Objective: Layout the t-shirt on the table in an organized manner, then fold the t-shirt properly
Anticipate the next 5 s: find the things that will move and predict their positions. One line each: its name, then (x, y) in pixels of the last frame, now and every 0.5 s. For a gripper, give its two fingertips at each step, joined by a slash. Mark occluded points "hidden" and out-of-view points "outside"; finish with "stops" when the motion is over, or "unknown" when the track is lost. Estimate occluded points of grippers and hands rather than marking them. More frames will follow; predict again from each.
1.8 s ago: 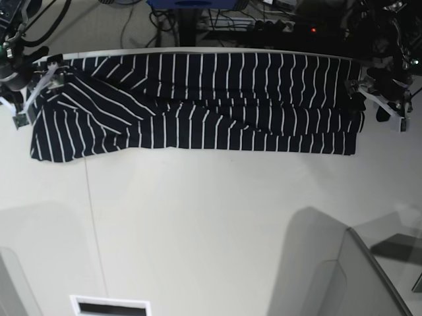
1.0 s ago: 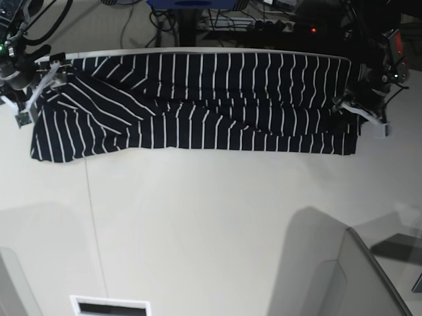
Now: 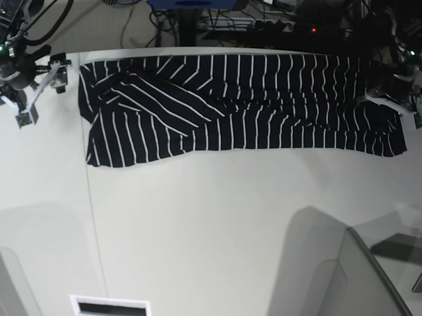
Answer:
navy white-striped t-shirt: (237, 107) (208, 107) (200, 107) (194, 107) stops
robot's left gripper: (381, 126)/(378, 127) (314, 122)/(310, 123) (259, 128)/(255, 128) (227, 129)/(223, 128) (219, 127)/(215, 126) (193, 133)/(155, 117) (272, 136)/(272, 136) (279, 105)/(279, 105) (284, 82)/(284, 82) (294, 101)/(294, 101) (296, 139)/(296, 139)
robot's right gripper: (66, 96)/(33, 105) (66, 97)/(33, 105) (66, 97)/(33, 105) (66, 97)/(33, 106) (69, 96)/(36, 104) (69, 97)/(36, 104) (86, 112)/(53, 123) (181, 147)/(151, 172) (208, 145)/(207, 146) (237, 139)/(237, 140) (187, 132)/(186, 133)

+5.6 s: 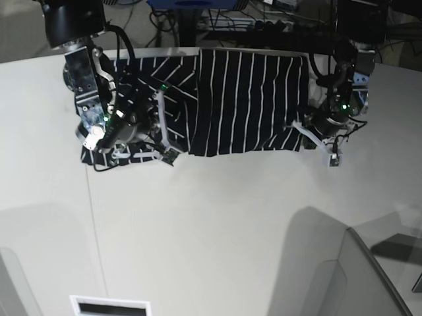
navy white-striped t-shirt: (193, 106) (193, 106) (193, 106) (193, 106) (193, 106) (185, 108) (180, 118) (185, 127) (196, 126) stops
robot's left gripper: (306, 144)/(306, 144) (323, 153)/(323, 153) (340, 114)/(340, 114) (340, 104)/(340, 104) (313, 99)/(313, 99) (303, 105)/(303, 105) (258, 110)/(258, 110) (234, 121)/(234, 121) (234, 121)/(234, 121) (284, 131)/(284, 131) (353, 110)/(353, 110)
robot's right gripper: (171, 126)/(171, 127) (89, 138)/(67, 145) (93, 118)/(61, 115) (114, 124)/(89, 120) (130, 119)/(105, 117) (118, 107)/(116, 107) (121, 129)/(118, 130) (163, 141)/(160, 142) (196, 131)/(194, 132) (207, 133)/(204, 135) (245, 118)/(217, 135)

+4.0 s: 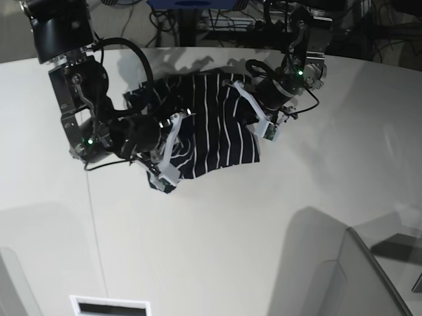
navy white-striped t-shirt: (196, 126) (196, 126) (195, 126) (195, 126) (195, 126) (195, 126) (195, 126) (196, 127) (197, 129) (204, 129) (216, 127)
robot's left gripper: (234, 121)/(234, 121) (284, 131)/(284, 131) (353, 110)/(353, 110) (359, 112)/(359, 112) (384, 98)/(384, 98) (361, 119)/(361, 119) (262, 169)/(239, 152) (224, 181)/(192, 148) (200, 161)/(199, 159) (252, 171)/(250, 170) (271, 157)/(262, 153)
robot's right gripper: (196, 131)/(194, 132) (207, 133)/(204, 135) (245, 118)/(217, 135) (265, 89)/(243, 116) (209, 159)/(207, 161) (220, 165)/(203, 171) (118, 156)/(118, 156) (103, 145)/(103, 145) (104, 145)/(104, 145) (106, 145)/(106, 145) (106, 148)/(106, 148)

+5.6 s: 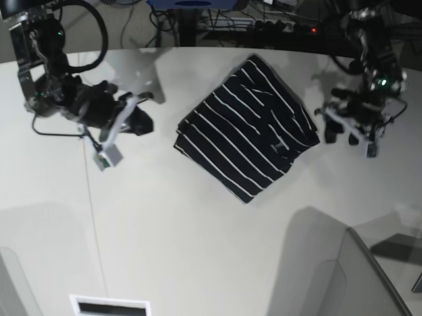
navy white-striped t-shirt: (247, 129) (247, 129) (246, 129) (243, 132) (239, 135) (230, 143) (217, 148) (210, 148) (211, 149) (212, 149) (207, 152)
robot's left gripper: (348, 144)/(325, 142) (348, 114)/(347, 114) (293, 88)/(292, 88) (301, 98)/(301, 98) (308, 120)/(307, 120) (287, 153)/(286, 153) (250, 190)/(250, 190) (284, 184)/(283, 184) (286, 99)/(286, 98) (274, 129)/(273, 129) (247, 170)/(247, 170)
robot's right gripper: (154, 131)/(154, 131) (222, 129)/(222, 129) (206, 152)/(206, 152) (200, 145)/(200, 145) (158, 154)/(158, 154) (174, 126)/(174, 126) (173, 93)/(173, 93) (113, 133)/(112, 134) (127, 190)/(127, 191) (151, 177)/(151, 177) (150, 141)/(150, 141)

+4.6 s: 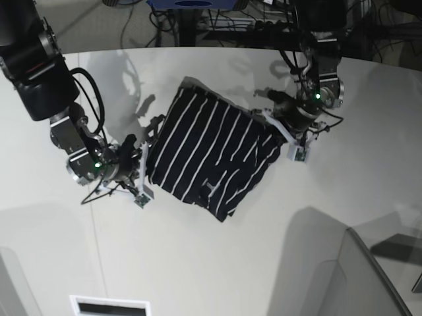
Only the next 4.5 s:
navy white-striped t-shirt: (212, 149) (206, 153) (200, 157) (196, 158) stops
robot's left gripper: (273, 137)/(273, 137) (238, 175)/(238, 175) (229, 209)/(229, 209) (228, 194)/(228, 194) (227, 154)/(226, 153) (242, 173)/(242, 173) (289, 107)/(289, 107) (269, 15)/(269, 15) outside (261, 13)/(260, 13)
robot's right gripper: (152, 171)/(152, 171) (152, 130)/(152, 130) (159, 108)/(158, 108) (134, 139)/(134, 139) (179, 142)/(179, 142) (180, 146)/(180, 146) (115, 107)/(114, 107) (112, 10)/(111, 10) outside outside

